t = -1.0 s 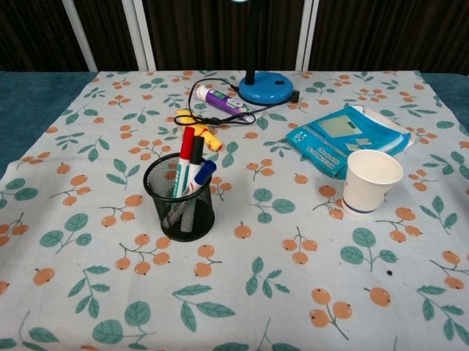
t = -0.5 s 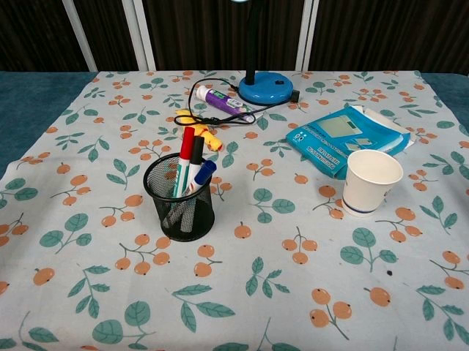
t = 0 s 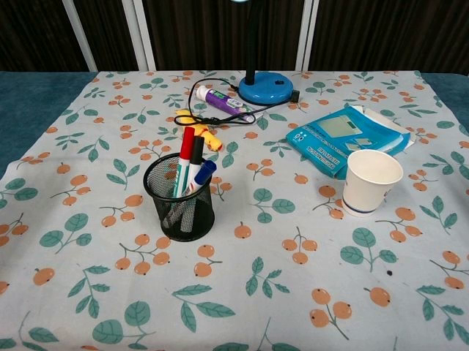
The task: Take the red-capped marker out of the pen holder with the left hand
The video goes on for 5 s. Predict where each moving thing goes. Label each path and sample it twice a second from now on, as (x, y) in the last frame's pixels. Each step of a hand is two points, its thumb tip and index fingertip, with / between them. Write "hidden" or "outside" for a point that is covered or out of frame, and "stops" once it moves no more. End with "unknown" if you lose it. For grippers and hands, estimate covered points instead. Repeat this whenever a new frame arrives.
red-capped marker: (180, 176) (180, 176) (180, 176) (180, 176) (180, 176) (180, 176) (180, 176) (182, 175) (182, 172) (176, 133) (127, 93)
left robot hand: outside outside (15, 107)/(52, 57) (118, 127)/(149, 94) (155, 150)/(180, 124) (171, 158)/(192, 131) (181, 159)/(198, 137) (183, 161)/(198, 142) (180, 159)/(190, 149) (170, 118)/(181, 106) (117, 80)/(128, 65)

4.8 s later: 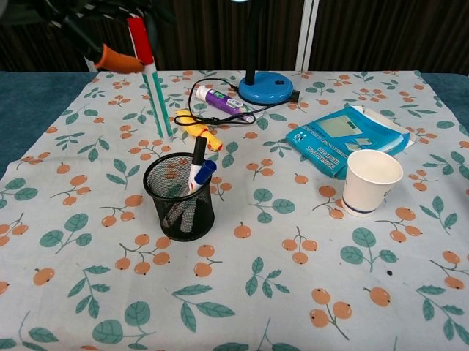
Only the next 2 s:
red-capped marker: (152, 80) (91, 112) (98, 170) (114, 189) (147, 194)
left robot hand: (141, 66)/(153, 50) (80, 101)/(91, 88) (89, 156)/(99, 147) (108, 175)/(119, 165) (124, 142)/(149, 91)

